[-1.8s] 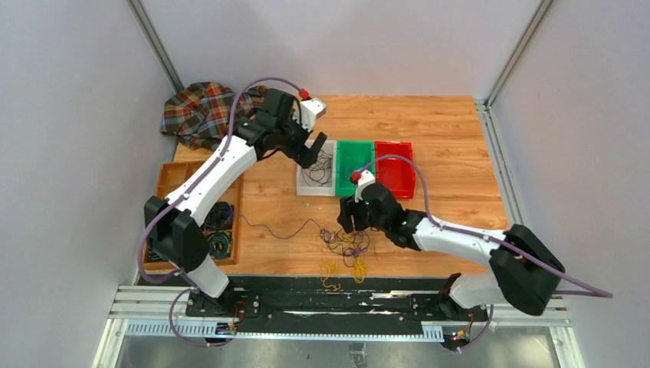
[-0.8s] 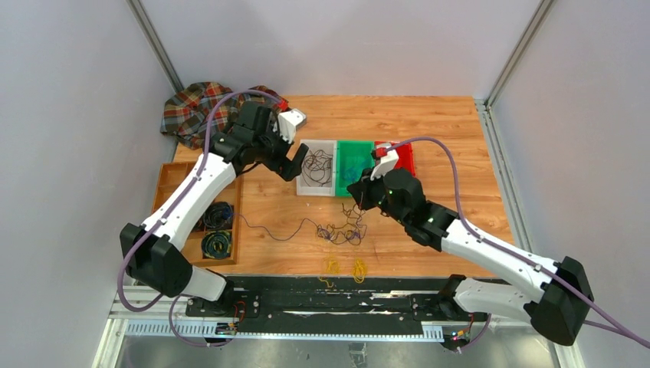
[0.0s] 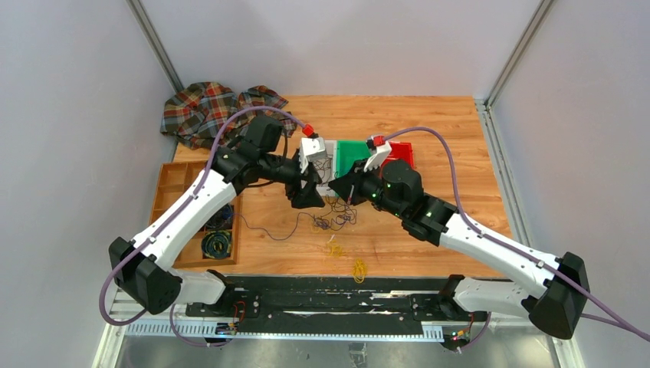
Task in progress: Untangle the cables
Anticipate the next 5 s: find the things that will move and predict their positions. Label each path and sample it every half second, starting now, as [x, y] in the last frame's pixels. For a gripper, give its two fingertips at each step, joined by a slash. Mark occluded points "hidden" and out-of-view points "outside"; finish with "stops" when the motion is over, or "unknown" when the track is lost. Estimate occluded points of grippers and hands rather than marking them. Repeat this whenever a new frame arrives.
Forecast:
dark brown cable: [336, 213] [333, 212] [333, 209] [331, 205] [326, 202] [325, 195] [326, 178] [311, 144] [290, 125] [281, 120] [285, 115]
purple cable: [304, 223] [303, 223] [303, 223] [302, 225] [302, 227] [302, 227] [304, 229] [307, 229] [304, 228] [296, 222] [284, 223]
yellow cable: [334, 248] [334, 248] [334, 248] [334, 248] [334, 248] [334, 248] [334, 246] [334, 245] [331, 237] [320, 226] [302, 226]
robot's left gripper: [321, 183]/[325, 203] [327, 187]/[328, 194] [329, 189]/[329, 189] [325, 175]/[325, 175] [324, 174]/[324, 174] [321, 154]/[321, 154] [304, 111]/[304, 111] [271, 38]/[271, 38] outside outside [259, 2]/[259, 2]
robot's right gripper: [330, 183]/[330, 183] [324, 183]/[325, 183] [329, 183]/[334, 183] [345, 204]/[359, 197] [331, 200]/[344, 191] [342, 208]/[343, 208] [363, 228]/[364, 227] [369, 229]/[370, 229] [371, 231]/[371, 231] [370, 231]/[373, 230] [334, 198]/[350, 184]

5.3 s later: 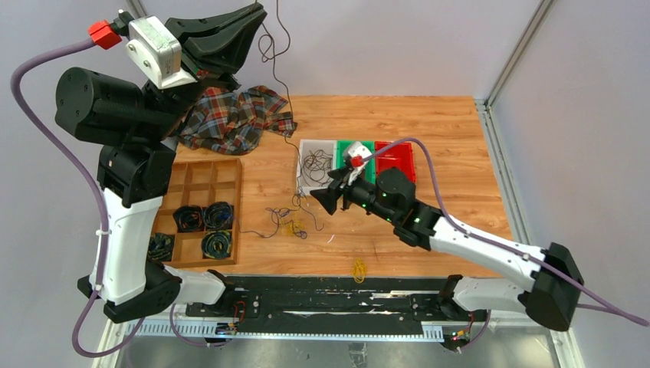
dark brown cable: [287, 112] [282, 111] [278, 110] [278, 110] [262, 109] [246, 76] [280, 84] [303, 92] [317, 93] [332, 93] [332, 113]
purple cable: [277, 224] [277, 224] [277, 224] [277, 224] [281, 231] [286, 239] stops
robot's left gripper: [263, 7]/[263, 7] [249, 5]/[249, 5] [243, 4]/[243, 4] [243, 3]/[243, 3] outside outside outside outside outside [294, 1]/[294, 1] [304, 11]/[304, 11]
robot's right gripper: [310, 191]/[326, 174] [287, 185]/[297, 172] [297, 195]/[312, 179] [286, 190]/[296, 168] [287, 199]/[289, 196] [310, 227]/[313, 225] [312, 219]/[320, 211] [306, 177]/[317, 170] [327, 188]/[341, 180] [343, 190]/[357, 184] [354, 192]/[369, 187]

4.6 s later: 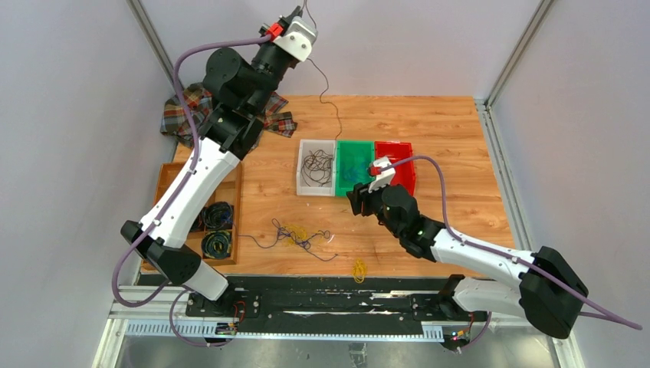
dark brown cable: [326, 94] [334, 121] [333, 141] [318, 152] [319, 163] [319, 167] [319, 169] [318, 170] [318, 168] [318, 165] [317, 162]
robot's left gripper: [301, 9]/[301, 9] [303, 22]/[303, 22] [306, 87]/[306, 87] [272, 87]/[272, 87] [302, 117]/[302, 117] [323, 151]/[323, 151] [330, 138]/[330, 138] [317, 150]/[317, 150] [318, 128]/[327, 147] [315, 126]/[325, 141] [312, 132]/[322, 141]
robot's right gripper: [348, 191]/[362, 185] [355, 193]/[369, 187] [363, 186]/[378, 182] [368, 186]/[383, 182] [370, 187]/[386, 184] [373, 189]/[388, 186] [373, 191]/[388, 189] [373, 193]/[388, 190] stops

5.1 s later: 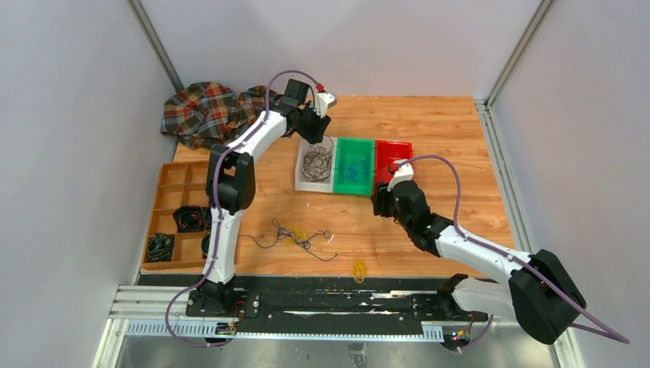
yellow cable: [359, 270] [359, 270] [359, 270] [359, 270] [359, 270] [359, 270] [355, 240] [340, 230] [334, 226] [337, 220] [336, 214]
robot's left gripper: [313, 132]/[321, 140] [318, 134]/[320, 135] [316, 129]/[316, 129] [319, 152]/[319, 152] [307, 143]/[321, 162] [288, 135]/[306, 157] [300, 165]/[312, 184] [324, 196]/[325, 218] [327, 211]/[329, 216] [331, 208]/[335, 221] [334, 207]/[337, 216]
robot's right gripper: [373, 197]/[385, 194] [373, 197]/[384, 194] [374, 197]/[383, 195] [373, 197]/[383, 195] [357, 235]/[375, 226] [359, 263]/[365, 258] [356, 230]/[356, 230] [336, 220]/[336, 219] [330, 217]/[331, 217] [335, 209]/[336, 209] [334, 208]/[335, 207]

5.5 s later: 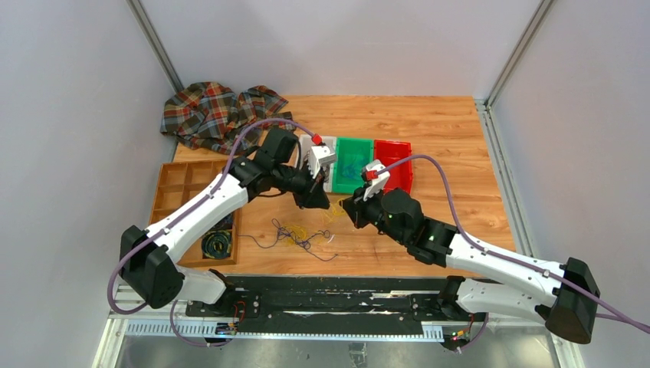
yellow cable: [334, 210] [331, 200] [333, 193] [333, 187] [330, 190] [337, 177] [344, 181] [358, 184] [388, 182] [396, 181] [395, 181]
robot's left gripper: [329, 206]/[329, 206] [320, 181]/[320, 181] [313, 175]/[313, 175] [317, 184]/[317, 184] [320, 189]/[320, 189] [322, 194]/[322, 194] [321, 189]/[321, 189] [338, 173]/[338, 173] [386, 158]/[387, 159] [379, 155]/[391, 171] [293, 175]/[302, 198]
robot's right gripper: [341, 201]/[341, 201] [344, 208]/[345, 208] [336, 218]/[350, 204] [320, 199]/[338, 182] [317, 186]/[338, 172] [344, 173]/[369, 168] [371, 177]/[392, 176] [392, 171]/[419, 175] [429, 170]/[456, 183] [430, 174]/[457, 186] [398, 184]/[424, 187]

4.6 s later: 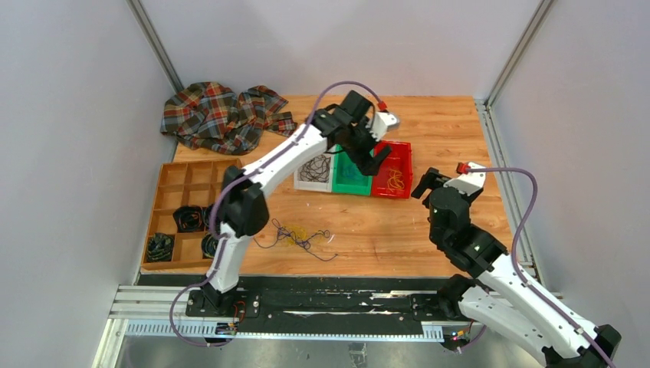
purple cable: [289, 240] [289, 240] [290, 240] [289, 233] [290, 213] [323, 229] [322, 226] [325, 229] [323, 229] [320, 229] [317, 232]
yellow cable: [297, 236] [297, 236] [297, 235] [295, 229] [293, 215] [321, 242] [327, 247] [331, 243] [330, 247] stops
robot's left gripper: [363, 154]/[377, 173] [282, 193]/[288, 217] [274, 212]/[274, 233] [279, 219]/[279, 219] [297, 194]/[297, 194] [322, 196]/[322, 196] [324, 200]/[324, 200] [320, 204]/[320, 204] [319, 204]/[319, 204] [320, 206]/[320, 206] [317, 209]/[317, 209]
robot's right gripper: [425, 175]/[452, 186] [391, 188]/[414, 188] [371, 195]/[388, 191] [369, 196]/[382, 193] [356, 198]/[370, 191] [336, 200]/[351, 187] [327, 206]/[339, 194] [348, 198]/[356, 194] [351, 202]/[371, 190] [315, 211]/[331, 192] [318, 213]/[336, 191]

